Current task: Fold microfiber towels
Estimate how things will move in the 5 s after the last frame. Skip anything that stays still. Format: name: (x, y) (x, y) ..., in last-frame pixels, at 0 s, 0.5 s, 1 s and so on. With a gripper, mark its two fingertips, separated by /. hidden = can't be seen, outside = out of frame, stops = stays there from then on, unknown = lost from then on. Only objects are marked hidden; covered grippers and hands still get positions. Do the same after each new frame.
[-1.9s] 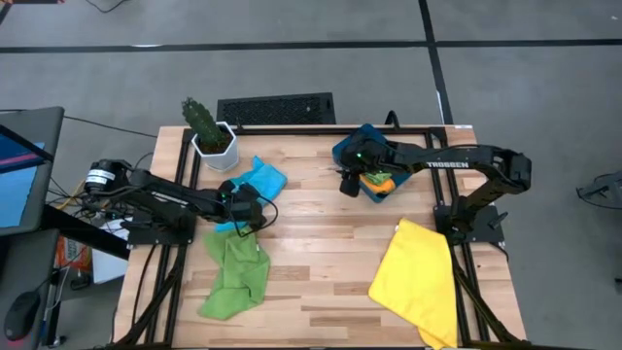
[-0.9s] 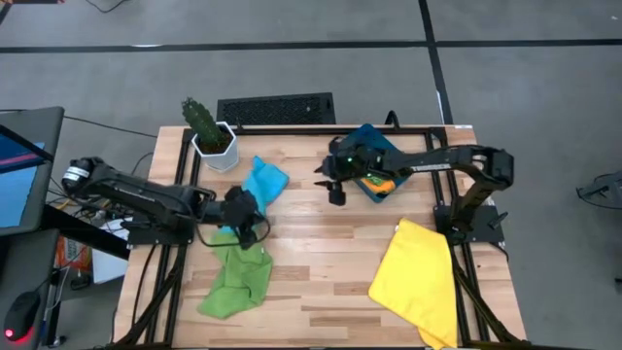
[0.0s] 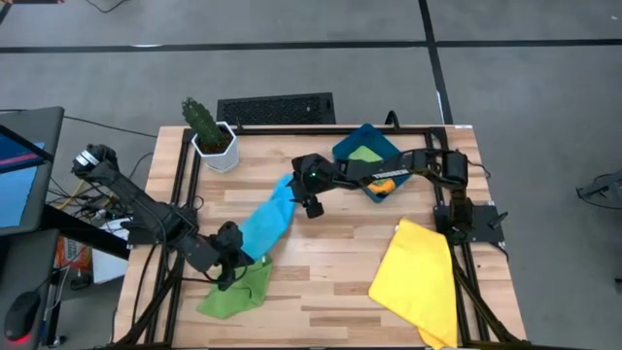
blue microfiber towel: (268, 220) (266, 222) (267, 224) (271, 231) (277, 227) (284, 216) (285, 177) (294, 194) (304, 233) stops
robot's left gripper: (254, 262)/(254, 262) (249, 257)/(249, 257) (248, 253)/(248, 253) (248, 251)/(248, 251) (245, 253)/(245, 253) (247, 221)/(247, 221) (229, 163)/(229, 163) (235, 227)/(235, 227) (229, 240)/(229, 240) (269, 240)/(270, 244) (283, 248)/(286, 263)
robot's right gripper: (291, 202)/(286, 187) (296, 212)/(289, 198) (299, 218)/(292, 204) (299, 225)/(292, 211) (299, 217)/(294, 206) (311, 188)/(311, 187) (341, 133)/(341, 133) (345, 207)/(345, 206) (344, 234)/(344, 233) stops

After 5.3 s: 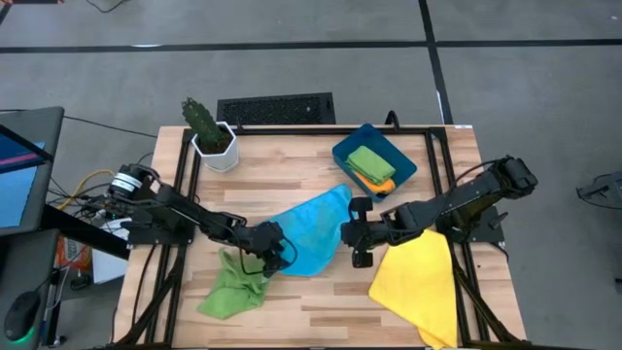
blue microfiber towel: (304, 233) (305, 233) (306, 232) (300, 222) (298, 221) (297, 224) (297, 220) (295, 192) (297, 191) (295, 213) (290, 222)
robot's left gripper: (286, 252)/(289, 265) (289, 252)/(290, 255) (282, 255)/(282, 255) (251, 226)/(251, 226) (251, 228)/(251, 228) (251, 229)/(251, 229) (250, 221)/(250, 221) (247, 177)/(247, 177) (243, 184)/(243, 184) (236, 215)/(236, 215) (235, 213)/(235, 213)
robot's right gripper: (342, 233)/(342, 233) (342, 235)/(342, 234) (345, 235)/(345, 233) (347, 242)/(347, 240) (343, 249)/(343, 245) (343, 263)/(343, 256) (349, 250)/(349, 250) (358, 184)/(359, 183) (357, 185)/(357, 185) (348, 237)/(348, 236) (336, 226)/(336, 225)

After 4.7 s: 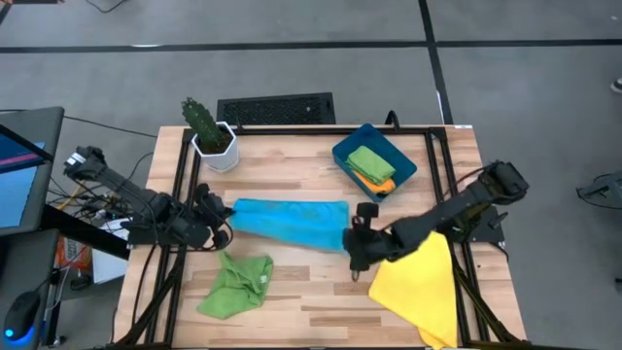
blue microfiber towel: (293, 223) (289, 222) (288, 221) (288, 221) (288, 221) (288, 221) (288, 221) (286, 221) (283, 216) stops
robot's left gripper: (236, 211)/(236, 211) (232, 215)/(232, 215) (232, 212)/(232, 212) (233, 211)/(233, 211) (233, 207)/(236, 211) (251, 211)/(253, 214) (255, 201)/(255, 201) (262, 208)/(262, 208) (261, 205)/(261, 205) (252, 191)/(252, 191) (266, 197)/(266, 197)
robot's right gripper: (345, 231)/(345, 230) (333, 223)/(333, 222) (332, 213)/(332, 212) (334, 211)/(334, 209) (334, 212)/(334, 208) (330, 225)/(330, 220) (333, 232)/(333, 227) (333, 232)/(334, 227) (334, 232)/(334, 227) (340, 233)/(340, 228) (328, 237)/(328, 232)

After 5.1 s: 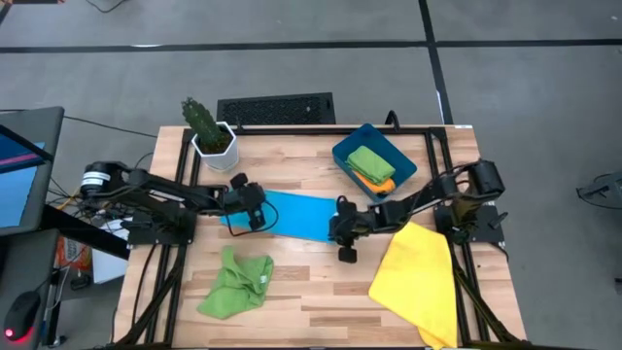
robot's left gripper: (266, 200)/(266, 200) (261, 192)/(261, 192) (278, 200)/(278, 200) (282, 227)/(282, 227) (275, 223)/(275, 223) (248, 225)/(248, 225) (243, 226)/(243, 226) (249, 223)/(249, 223) (249, 225)/(249, 225) (247, 229)/(247, 229) (237, 229)/(237, 229)
robot's right gripper: (329, 240)/(329, 235) (334, 248)/(334, 243) (333, 241)/(333, 236) (327, 250)/(327, 245) (329, 249)/(329, 244) (329, 249)/(329, 244) (329, 249)/(329, 244) (335, 245)/(335, 240) (343, 247)/(343, 236) (345, 242)/(345, 239) (344, 241)/(344, 240)

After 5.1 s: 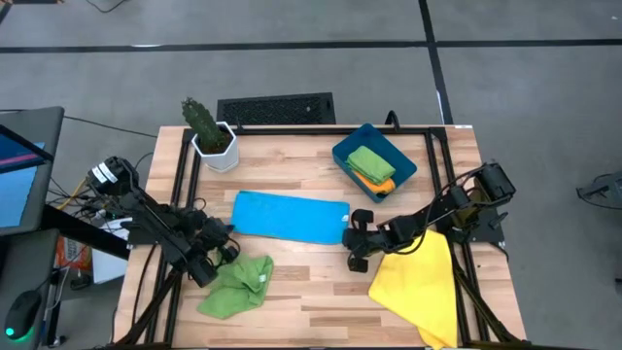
blue microfiber towel: (291, 217) (289, 217) (281, 216) (269, 215) (260, 215) (259, 215) (258, 215) (256, 216) (259, 216) (262, 217) (269, 215)
robot's left gripper: (234, 226)/(234, 226) (235, 232)/(235, 232) (236, 231)/(236, 231) (237, 230)/(237, 230) (237, 230)/(237, 230) (239, 233)/(239, 233) (242, 236)/(242, 236) (240, 242)/(240, 242) (236, 228)/(236, 228) (244, 234)/(244, 234) (249, 239)/(249, 239)
robot's right gripper: (343, 241)/(344, 240) (343, 240)/(343, 239) (317, 223)/(317, 222) (274, 225)/(274, 224) (241, 223)/(241, 223) (247, 193)/(247, 192) (241, 212)/(241, 212) (236, 224)/(236, 224) (268, 192)/(268, 192) (281, 193)/(281, 193) (293, 176)/(293, 176)

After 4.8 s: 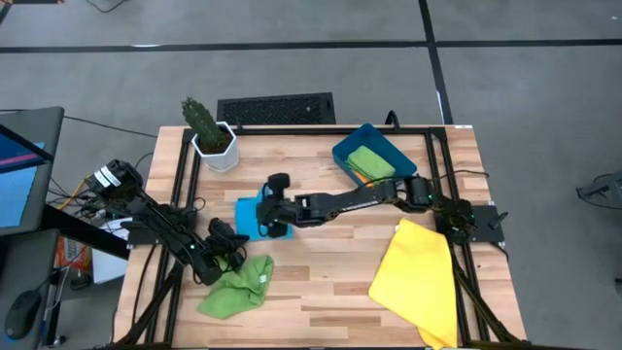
blue microfiber towel: (263, 217) (276, 211) (290, 206) (276, 208) (276, 209) (274, 211) (273, 213) stops
robot's left gripper: (249, 238)/(249, 238) (254, 240)/(254, 240) (257, 241)/(257, 241) (257, 242)/(257, 242) (257, 242)/(257, 242) (257, 242)/(257, 242) (257, 242)/(257, 242) (257, 241)/(257, 241) (258, 246)/(258, 246) (275, 235)/(275, 235) (253, 219)/(253, 219)
robot's right gripper: (265, 197)/(265, 197) (331, 172)/(331, 172) (338, 181)/(338, 181) (279, 196)/(279, 196) (267, 214)/(267, 214) (261, 223)/(261, 223) (260, 232)/(260, 226) (260, 230)/(259, 215) (286, 216)/(287, 207) stops

